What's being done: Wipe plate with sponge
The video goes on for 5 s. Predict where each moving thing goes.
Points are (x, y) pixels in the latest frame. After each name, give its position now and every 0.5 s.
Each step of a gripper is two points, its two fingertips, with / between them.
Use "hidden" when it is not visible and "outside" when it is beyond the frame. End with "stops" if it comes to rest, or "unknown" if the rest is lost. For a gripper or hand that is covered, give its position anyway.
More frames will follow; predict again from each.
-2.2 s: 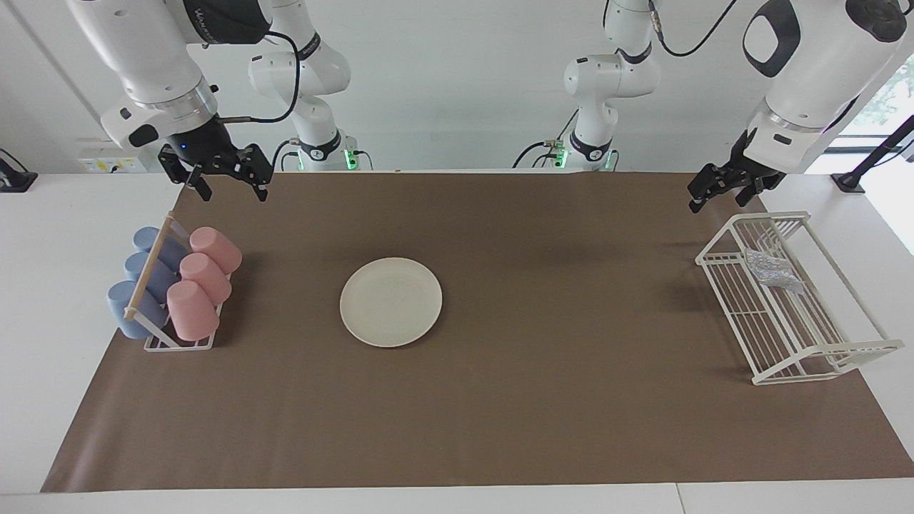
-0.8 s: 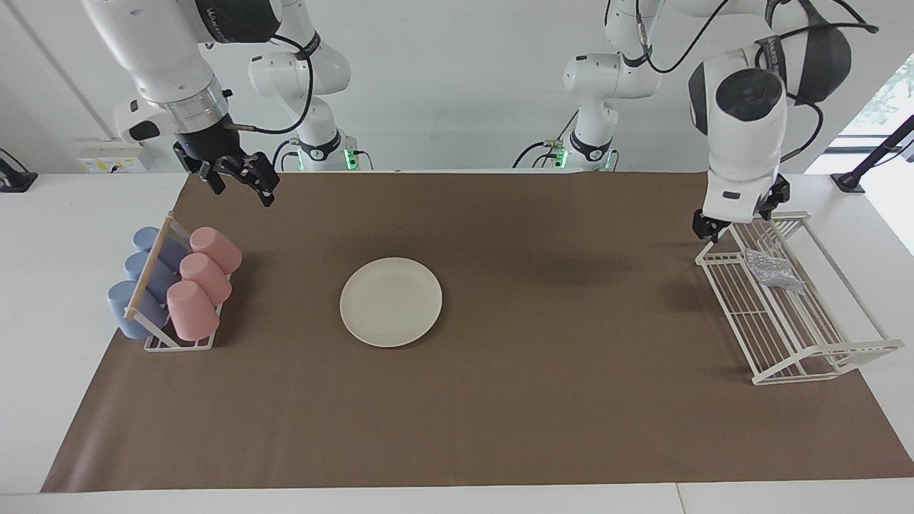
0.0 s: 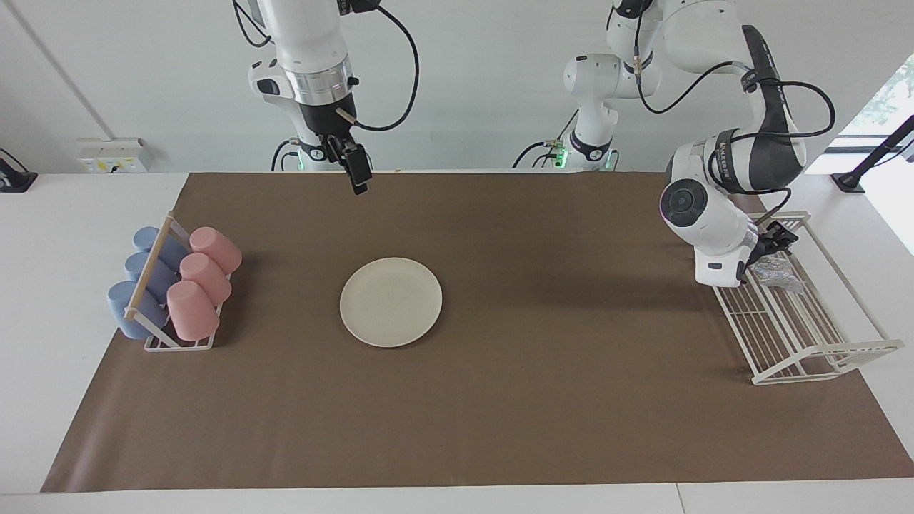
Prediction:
silver mesh sponge: (774, 270) (777, 273) (779, 275) (745, 254) (685, 228) (645, 211) (588, 201) (564, 196) (560, 192) (557, 189) (550, 190)
robot's left gripper: (745, 278)/(786, 251) (762, 275)/(772, 268) (769, 273)/(771, 271) (747, 246)/(750, 244) (685, 226)/(686, 225) (656, 202)/(657, 202) (602, 197)/(602, 197) (578, 192)/(578, 193) (574, 185)/(574, 186) (573, 182)/(573, 183) (572, 177)/(571, 184)
robot's right gripper: (333, 164)/(357, 193) (392, 158)/(410, 189) (474, 168)/(487, 200) (491, 166)/(503, 197) (498, 165)/(508, 197) (532, 167)/(537, 198) (545, 170)/(554, 199) (550, 174)/(559, 200) (546, 176)/(556, 200) (550, 186)/(556, 196) (552, 191)/(553, 193)

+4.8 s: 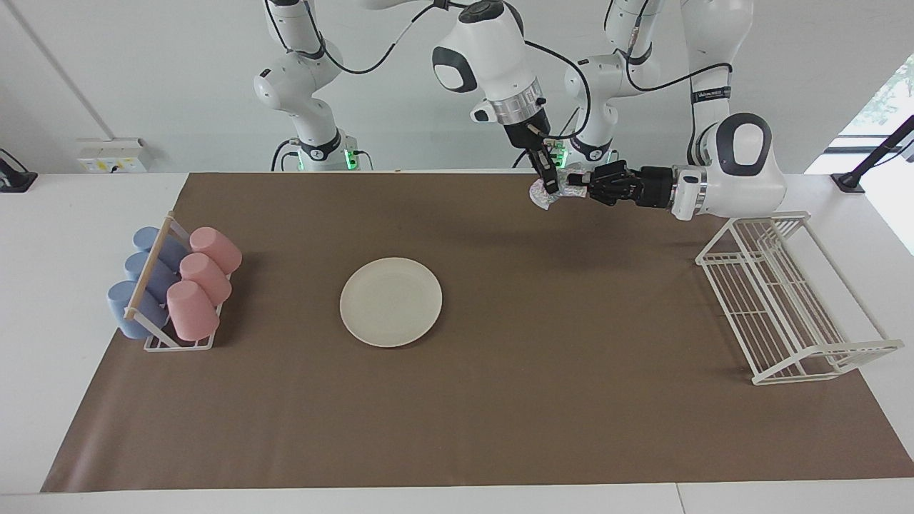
silver mesh sponge: (556, 188) (538, 194) (471, 239) (425, 271) (408, 287) (387, 298) (395, 294) (393, 295) (379, 301) (398, 296) (426, 287)
robot's left gripper: (571, 180)/(571, 182) (579, 170)/(574, 190) (581, 175)/(580, 197) (591, 192)/(599, 213) (619, 208)/(638, 226) (652, 224)/(684, 235) (656, 226)/(690, 235) (657, 227)/(691, 236) (651, 229)/(685, 236) (645, 236)/(680, 241) (642, 237)/(676, 240)
robot's right gripper: (553, 190)/(554, 193) (533, 198)/(535, 201) (418, 271)/(420, 274) (403, 281)/(405, 284) (403, 291)/(405, 294) (377, 302)/(379, 305) (382, 300)/(384, 302) (390, 298)/(392, 301) (362, 308)/(364, 310) (398, 296)/(400, 298) (413, 294)/(415, 296)

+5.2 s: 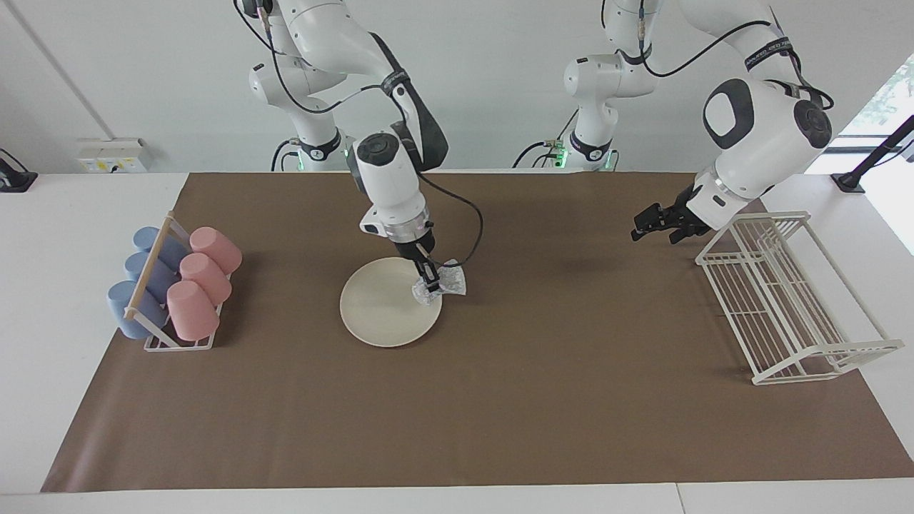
silver mesh sponge: (440, 283) (491, 251) (539, 222) (542, 220) (541, 221) (541, 223) (541, 224) (551, 227) (578, 233) (607, 239) (649, 238)
robot's left gripper: (636, 237)/(671, 240) (633, 234)/(666, 238) (612, 207)/(625, 221) (587, 196)/(586, 217) (558, 192)/(559, 215) (550, 204)/(550, 210) (550, 207)/(550, 209) (554, 210)/(554, 212) (576, 216)/(577, 217) (607, 220)/(610, 220) (641, 222)/(644, 222)
robot's right gripper: (434, 287)/(435, 290) (485, 254)/(486, 257) (533, 226)/(534, 229) (535, 225)/(536, 228) (535, 225)/(536, 228) (535, 225)/(536, 228) (534, 224)/(537, 230) (486, 218)/(505, 245) (392, 220)/(424, 244) (317, 220)/(359, 235) (301, 217)/(347, 226)

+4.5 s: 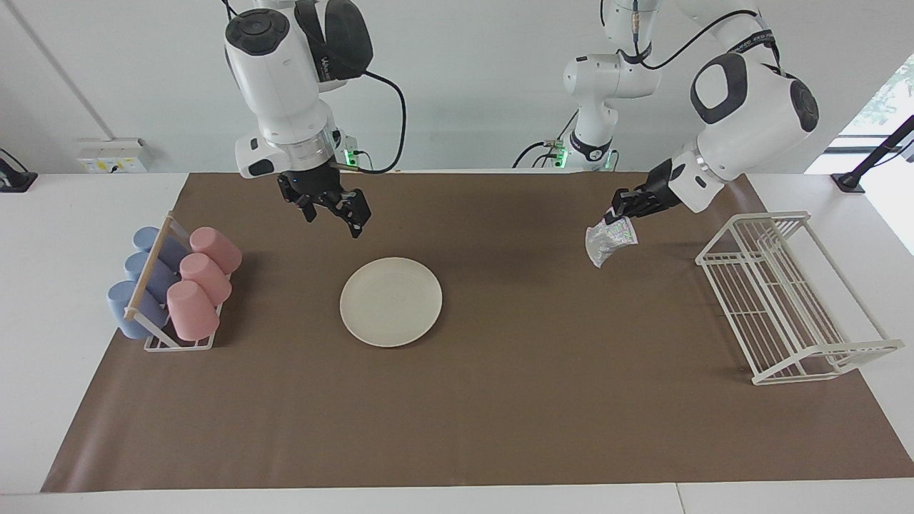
silver mesh sponge: (610, 240) (653, 238) (711, 236) (746, 247) (770, 262) (782, 273) (782, 281) stops
robot's left gripper: (610, 220)/(612, 221) (646, 221)/(649, 221) (697, 218)/(700, 216) (741, 223)/(744, 221) (765, 251)/(768, 249) (766, 262)/(769, 260) (769, 270)/(772, 268) (753, 281)/(782, 259) (740, 285)/(778, 257) (733, 260)/(772, 229) (735, 210)/(772, 186)
robot's right gripper: (313, 220)/(356, 235) (299, 216)/(345, 224) (274, 214)/(321, 221) (263, 214)/(310, 222) (264, 214)/(311, 222) (238, 217)/(287, 221) (229, 206)/(279, 207) (223, 197)/(274, 197) (213, 198)/(264, 197) stops

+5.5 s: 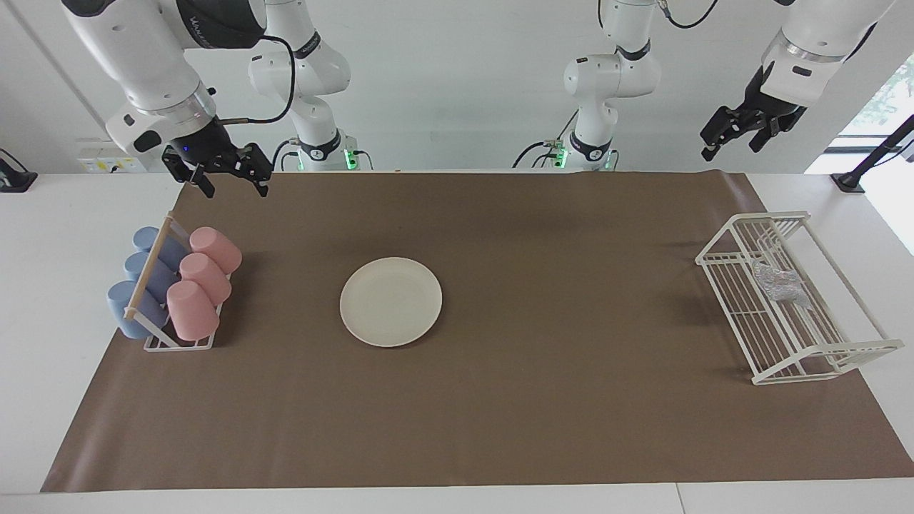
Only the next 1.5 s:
robot's left gripper: (709, 156)/(753, 148) (691, 178)/(734, 170) stops

